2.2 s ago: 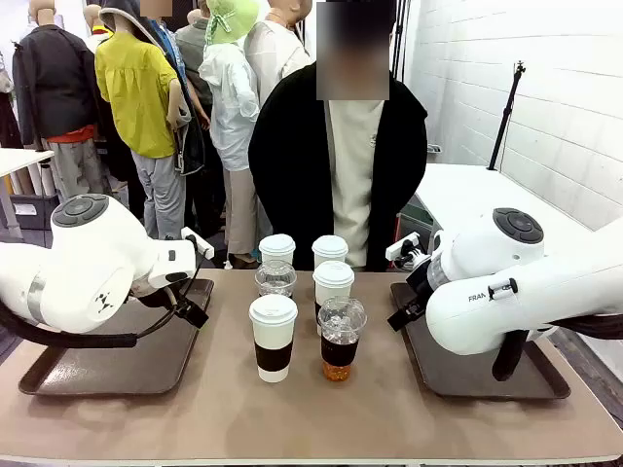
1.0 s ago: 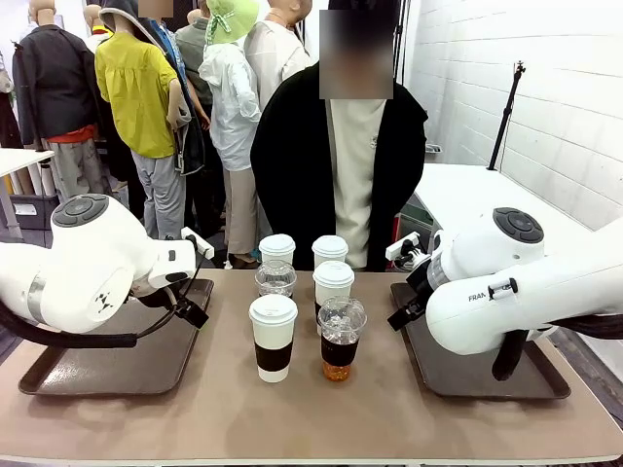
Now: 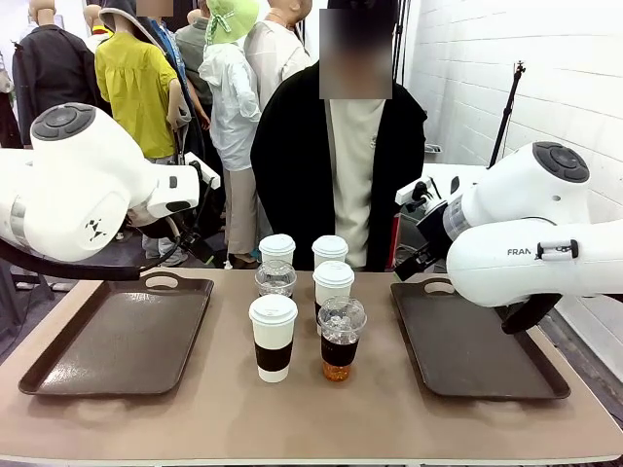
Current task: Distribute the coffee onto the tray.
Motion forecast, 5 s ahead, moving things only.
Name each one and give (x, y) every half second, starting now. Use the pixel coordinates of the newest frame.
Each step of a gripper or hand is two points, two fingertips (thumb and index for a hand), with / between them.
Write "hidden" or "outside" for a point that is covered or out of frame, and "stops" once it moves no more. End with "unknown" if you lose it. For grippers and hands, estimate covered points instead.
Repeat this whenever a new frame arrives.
white lidded coffee cup: (329, 270) (329, 270) (329, 270) (329, 270) (329, 270) (329, 270) (331, 265) (338, 236) (329, 202) (283, 203) (230, 210)
hand on the left: outside outside outside outside (262, 262)/(255, 271) (266, 263)/(261, 272) (266, 260)/(260, 270) (281, 232)/(278, 244) (313, 196)/(320, 207) (285, 195)/(280, 209) (242, 202)/(220, 220)
hand on the right: outside outside outside outside (385, 259)/(395, 267) (342, 248)/(355, 264) (329, 253)/(345, 270) (329, 232)/(339, 246) (326, 202)/(327, 214) (344, 223)/(347, 233) (367, 257)/(375, 263)
robot's left gripper: (207, 260)/(177, 238) (212, 257)/(184, 237) (195, 269)/(176, 247) (186, 270)/(168, 247) stops
robot's right gripper: (428, 257)/(397, 276) (427, 252)/(402, 270) (441, 257)/(423, 277) (440, 261)/(425, 281) (442, 258)/(426, 278) (442, 258)/(426, 278) (442, 258)/(426, 278) (442, 258)/(426, 278) (442, 258)/(426, 279) (443, 265)/(430, 287) (434, 282)/(437, 309)

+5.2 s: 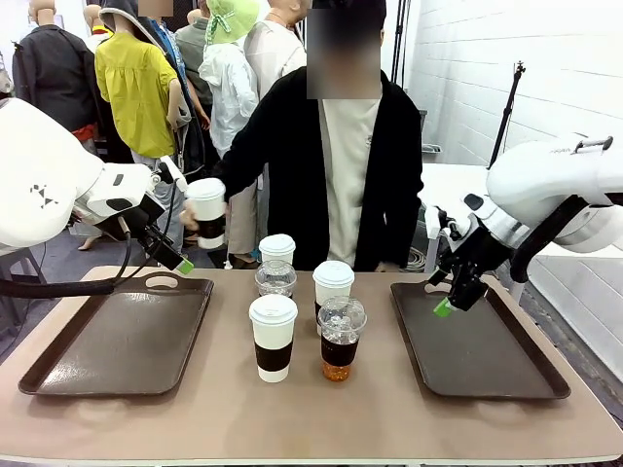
white lidded coffee cup: (208, 213) (161, 249) (113, 284) (92, 302) stops
hand on the left: (225, 205)/(196, 225) (177, 236)/(162, 258) (129, 266)/(128, 290) (113, 277)/(116, 306) (204, 262)/(202, 281) (264, 258)/(259, 267) (266, 264)/(259, 273) (262, 266)/(255, 274) (258, 268)/(250, 275) (264, 260)/(251, 275) (269, 253)/(252, 275)
robot's right gripper: (431, 285)/(437, 314) (412, 294)/(414, 321) (408, 305)/(409, 331) (408, 302)/(409, 329) (396, 313)/(401, 339) (384, 321)/(390, 348) (368, 326)/(374, 352) (358, 328)/(366, 354) (350, 328)/(358, 354) (342, 328)/(351, 354) (334, 330)/(344, 355)

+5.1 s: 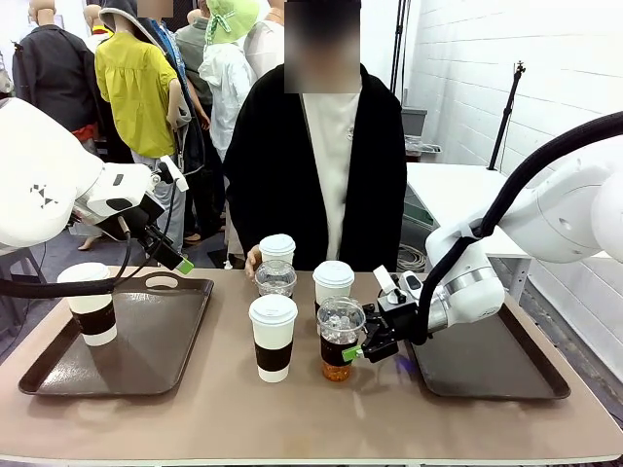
white lidded coffee cup: (277, 268) (277, 266) (263, 257) (204, 248) (131, 266) (116, 274) (116, 279) stops
clear iced coffee cup: (340, 339) (336, 337) (348, 333) (392, 309) (434, 294) (441, 288) (439, 285) (438, 281) stops
hand on the left: (271, 252)/(252, 275) (288, 256)/(259, 275) (275, 248)/(252, 262) (217, 238)/(192, 255) (146, 248)/(113, 258) (133, 253)/(114, 266) (134, 257)/(135, 275) (215, 257)/(223, 263) (278, 257)/(291, 252) (267, 252)/(279, 245) (244, 263)/(231, 275)
robot's right gripper: (333, 331)/(343, 355) (330, 335)/(337, 353) (336, 334)/(343, 352) (388, 306)/(394, 322) (435, 291)/(439, 306) (437, 293)/(441, 307) (434, 285)/(436, 299) (434, 279)/(433, 291) (436, 278)/(434, 288) stops

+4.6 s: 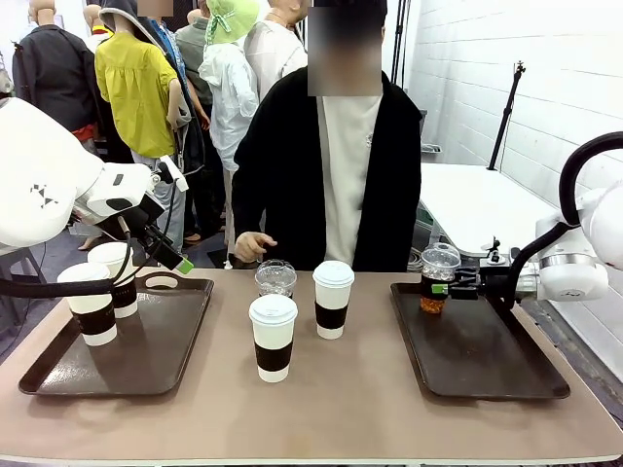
white lidded coffee cup: (274, 338) (274, 338) (274, 338) (270, 332) (244, 302) (201, 270) (172, 268) (144, 265) (127, 264) stops
hand on the left: (265, 251)/(276, 243) (238, 266)/(220, 283) (265, 294)/(243, 336) (278, 298)/(258, 336) (253, 277)/(232, 309) (209, 247)/(185, 273) (183, 248)/(159, 268) (157, 249)/(133, 263) (149, 247)/(127, 258) (165, 243)/(153, 255) (279, 258)/(269, 255)
robot's right gripper: (436, 278)/(434, 288) (439, 278)/(436, 290) (455, 286)/(451, 297) (468, 289)/(462, 300) (466, 291)/(461, 302) (466, 291)/(461, 301) (466, 291)/(461, 302) (466, 300)/(462, 312) (455, 307)/(453, 322) (435, 304)/(435, 322) (411, 302)/(413, 322)

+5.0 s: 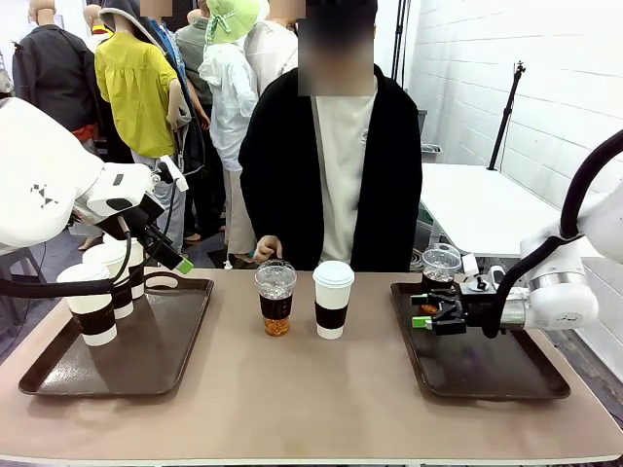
white lidded coffee cup: (332, 299) (332, 299) (332, 299) (332, 298) (333, 298) (333, 298) (332, 242) (324, 195) (291, 191) (205, 227) (164, 279)
hand on the left: (279, 258)/(269, 255) (290, 255)/(297, 249) (291, 252)/(298, 246) (286, 250)/(293, 243) (281, 247)/(288, 240) (275, 244)/(282, 238) (299, 213)/(301, 223) (315, 186)/(315, 207) (292, 183)/(292, 204) (214, 212)/(192, 239) (181, 266)/(146, 284)
hand on the right: outside outside outside outside outside (326, 290)/(343, 308) (327, 235)/(339, 250) (325, 192)/(330, 206) (325, 195)/(322, 213) (351, 239)/(357, 248) (378, 269)/(385, 272)
robot's right gripper: (411, 302)/(413, 322) (397, 306)/(402, 327) (398, 304)/(403, 325) (398, 304)/(403, 325) (398, 304)/(403, 325) (398, 304)/(403, 325) (398, 304)/(403, 325) (398, 304)/(403, 325) (398, 304)/(403, 325) (395, 304)/(401, 325) (379, 309)/(384, 330)

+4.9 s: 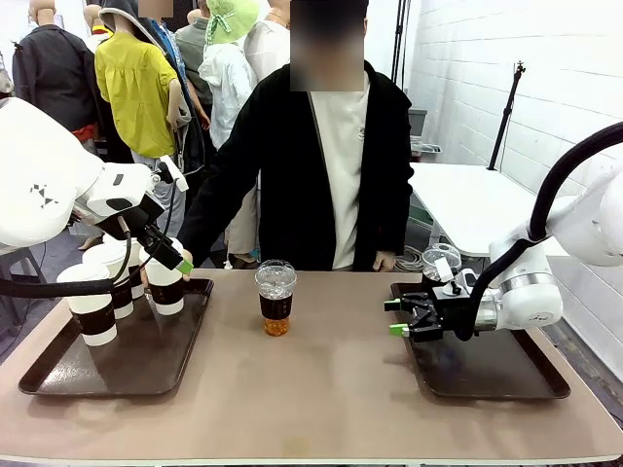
hand on the left: (179, 260)/(147, 282) (205, 273)/(173, 281) (255, 259)/(245, 264) (265, 265)/(256, 272) (258, 267)/(250, 275) (255, 269)/(247, 276) outside outside outside outside outside
robot's right gripper: (384, 308)/(388, 329) (358, 307)/(359, 327) (338, 294)/(335, 312) (327, 290)/(323, 307) (328, 290)/(324, 308) (317, 291)/(314, 309) (306, 290)/(303, 308) (299, 293)/(296, 311) (292, 292)/(291, 310) (287, 291)/(286, 309) (277, 293)/(277, 311)

